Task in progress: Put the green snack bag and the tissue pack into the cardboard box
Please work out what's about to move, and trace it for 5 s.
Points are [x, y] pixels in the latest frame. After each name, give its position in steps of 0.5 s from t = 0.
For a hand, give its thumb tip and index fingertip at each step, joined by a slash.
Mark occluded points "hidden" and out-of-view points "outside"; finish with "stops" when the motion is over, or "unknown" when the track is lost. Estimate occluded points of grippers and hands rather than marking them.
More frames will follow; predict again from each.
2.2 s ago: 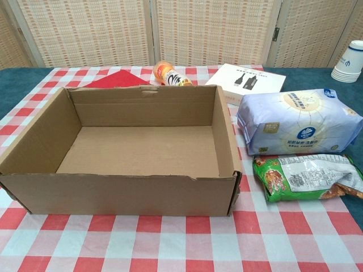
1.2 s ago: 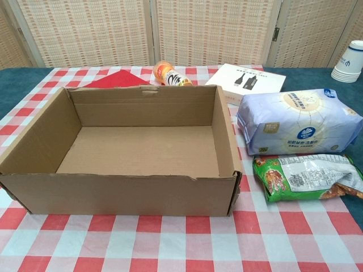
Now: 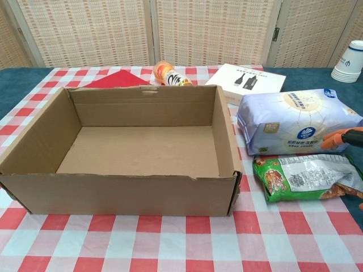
green snack bag: [309, 177] [309, 177] [309, 177] [309, 178] [313, 181] [318, 170] [295, 130] [253, 77] [157, 84] [143, 145] [143, 159]
robot hand: [360, 207]/[322, 147] [351, 207]/[315, 150] [344, 205]/[310, 153] [340, 205]/[310, 158] [334, 198]/[322, 167] [337, 186]/[339, 167] [316, 149]/[321, 131] [275, 97]/[280, 75] [173, 101]/[176, 82] [154, 125]/[123, 66] [227, 102]/[190, 39]

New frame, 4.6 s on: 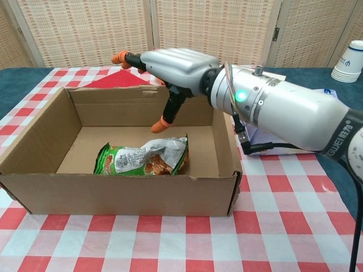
lavender tissue pack: [298, 122] [298, 122] [298, 122] [298, 122] [298, 122] [298, 122] [297, 119] [289, 63] [192, 58] [154, 90] [148, 116]
robot hand: [153, 130]/[112, 61] [246, 95]/[209, 33] [313, 93]/[276, 37] [325, 126]/[284, 76] [318, 137]/[278, 89] [312, 141]/[275, 96] [299, 131]/[276, 92] [288, 78]/[270, 29] [198, 74]/[171, 19] [163, 103]/[132, 49] [174, 85]/[147, 25]

